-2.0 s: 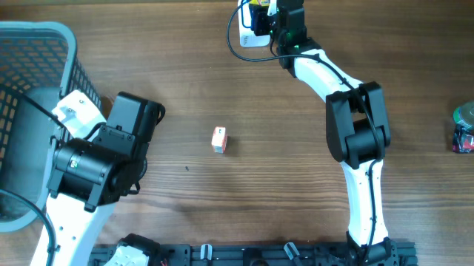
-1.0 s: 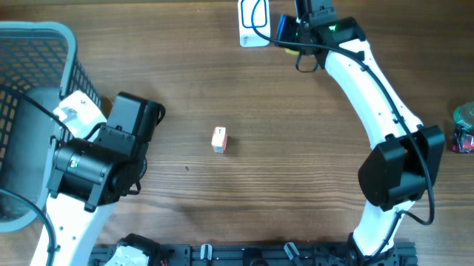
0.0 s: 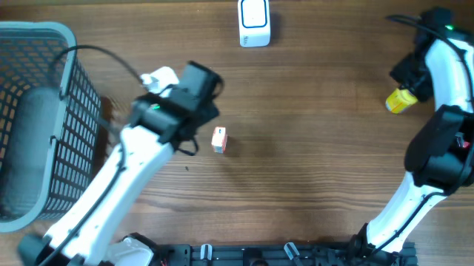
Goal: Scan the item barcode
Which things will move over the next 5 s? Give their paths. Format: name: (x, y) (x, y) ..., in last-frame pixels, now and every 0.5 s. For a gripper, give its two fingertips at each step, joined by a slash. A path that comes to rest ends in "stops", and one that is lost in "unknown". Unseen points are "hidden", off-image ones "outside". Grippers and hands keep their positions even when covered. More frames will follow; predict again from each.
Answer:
yellow bottle: (402, 100) (430, 121) stops
small red and white packet: (219, 140) hidden hidden hidden hidden hidden (238, 106) (253, 73) (250, 44) (250, 33) (250, 2)
robot's left gripper: (163, 124)/(199, 104) (196, 134)/(234, 123) (167, 117)/(206, 105) (60, 134)/(99, 99) (45, 149)/(84, 111) (46, 151)/(84, 113) (46, 152)/(84, 114) (38, 155)/(77, 115) (34, 160)/(73, 121) (33, 161)/(73, 121) (64, 130)/(98, 94)
robot's right gripper: (404, 84)/(422, 98) (438, 97)/(460, 125) (416, 35)/(451, 61) (235, 117)/(275, 121) (199, 142)/(233, 148) (217, 142)/(225, 142) (220, 134)/(223, 131) (263, 76)/(262, 73) (258, 50)/(258, 44) (256, 47)/(256, 46) outside

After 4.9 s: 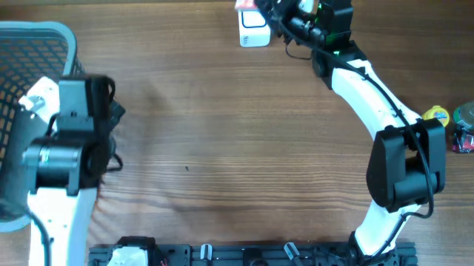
small red and white packet: (250, 2) hidden (258, 16) (254, 14) (250, 10) hidden hidden hidden (455, 114) (446, 112) (435, 110)
robot's left gripper: (59, 138)/(95, 103) (66, 128)/(100, 94) (69, 141)/(99, 104) (70, 143)/(98, 105) (70, 145)/(98, 107) (67, 148)/(96, 110) (67, 148)/(96, 110) (72, 147)/(100, 110) (76, 147)/(104, 110) outside outside/(9, 91)
robot's right gripper: (256, 2)/(257, 5) outside (256, 20)/(255, 25) (263, 9)/(262, 13) (254, 11)/(253, 15) outside/(247, 1) outside (455, 28)/(459, 33) (461, 110)/(464, 115) outside outside

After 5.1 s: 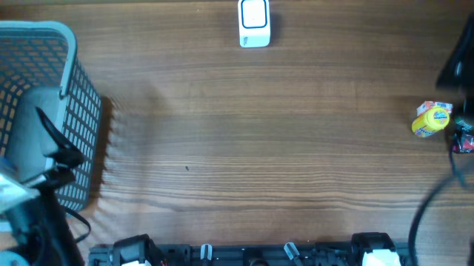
robot's left gripper: outside/(35, 108) outside/(77, 163) outside outside/(49, 263) (82, 136)/(134, 135) (93, 132)/(141, 130) (111, 137)/(152, 135) (116, 143)/(156, 140) stops
robot's right gripper: outside outside outside outside (383, 133)/(431, 129) (363, 130)/(402, 130) (360, 133)/(391, 142) (360, 133)/(390, 141) (350, 132)/(382, 137) stops

